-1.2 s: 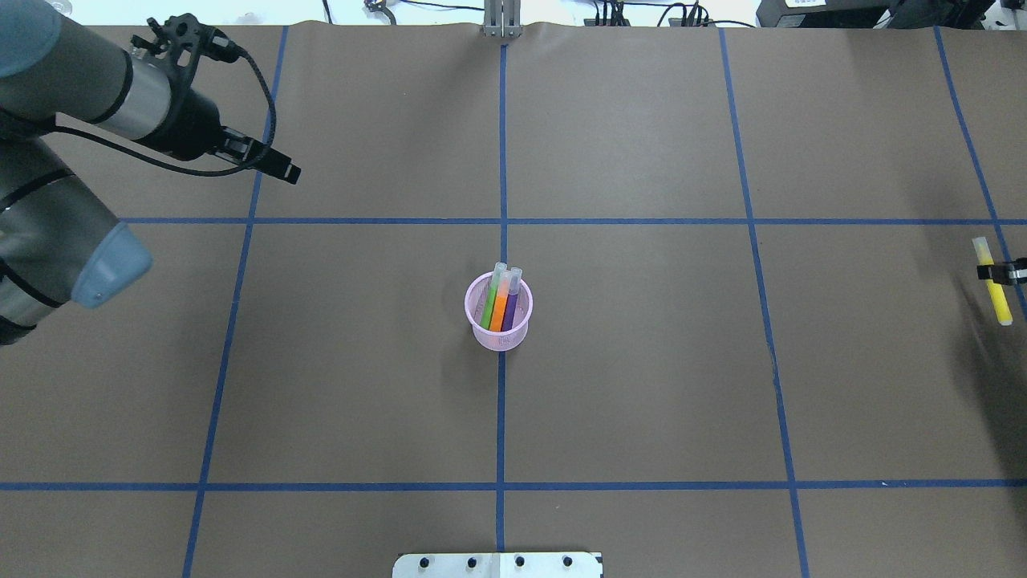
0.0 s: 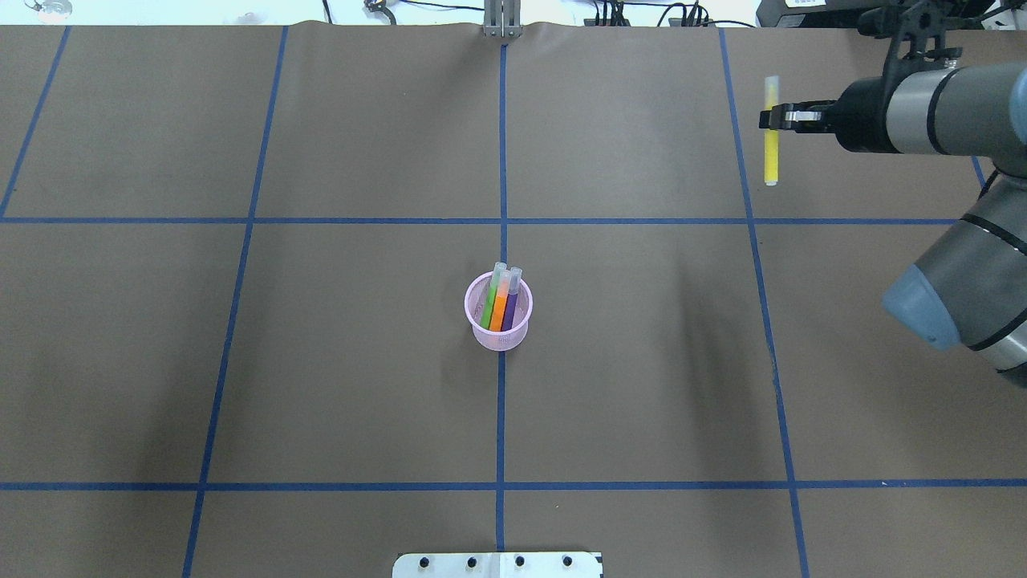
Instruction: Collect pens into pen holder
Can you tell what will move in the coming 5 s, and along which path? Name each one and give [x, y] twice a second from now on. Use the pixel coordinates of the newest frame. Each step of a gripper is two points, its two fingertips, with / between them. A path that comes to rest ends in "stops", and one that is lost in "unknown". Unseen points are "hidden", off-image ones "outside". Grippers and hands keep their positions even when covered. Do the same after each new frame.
yellow highlighter pen: [772, 130] [683, 167] [595, 204] [545, 232] [530, 251] [517, 270] [516, 282] [515, 295] stops
robot's right gripper: [758, 120]/[768, 120] [649, 130]/[661, 130] [568, 183]/[580, 183] [532, 226]/[545, 227] [513, 242]/[525, 243] [508, 255]/[522, 256] [484, 257]/[542, 258] [512, 211]/[576, 217] [614, 147]/[677, 153] [772, 102]/[836, 99] [985, 133]/outside

